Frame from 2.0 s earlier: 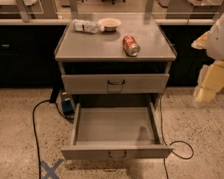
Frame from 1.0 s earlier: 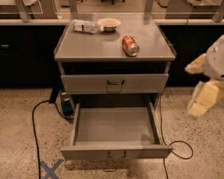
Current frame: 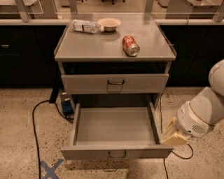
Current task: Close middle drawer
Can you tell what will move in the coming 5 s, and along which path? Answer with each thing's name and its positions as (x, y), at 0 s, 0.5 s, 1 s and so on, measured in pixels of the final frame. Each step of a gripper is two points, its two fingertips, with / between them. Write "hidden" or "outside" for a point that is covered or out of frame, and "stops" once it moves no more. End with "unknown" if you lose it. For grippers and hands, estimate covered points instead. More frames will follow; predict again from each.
robot gripper: (161, 139)/(162, 143) (149, 145)/(150, 148) (146, 149)/(146, 153) (146, 153)/(147, 157) (139, 156)/(141, 160) (133, 158)/(134, 161) (131, 159)/(132, 162) (124, 160)/(126, 163) (120, 157)/(122, 160) (122, 153)/(123, 156) (123, 153)/(124, 156)

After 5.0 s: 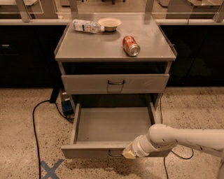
gray drawer with metal handle: (116, 128) (115, 124) (115, 124) (115, 122) (115, 120) (115, 116) (115, 114) (115, 111) (115, 110) (115, 108) (115, 104)
robot gripper: (123, 153)/(124, 156) (125, 150)/(126, 153) (126, 149)/(127, 152) (129, 145)/(130, 148) (129, 142)/(131, 145) (129, 142)/(131, 144) (127, 141)/(129, 144) (125, 131)/(127, 134) (125, 128)/(127, 131) (125, 124)/(127, 127) (126, 119)/(127, 121)

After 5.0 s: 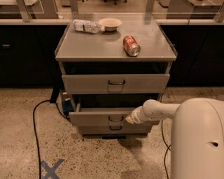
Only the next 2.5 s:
gray drawer with metal handle: (115, 104) (115, 103) (115, 102) (115, 100) (115, 98) (114, 97)
robot gripper: (126, 119)/(127, 121) (125, 118)/(127, 121) (123, 117)/(125, 120) (124, 114)/(125, 116) (125, 110)/(126, 112) (125, 107)/(126, 110)

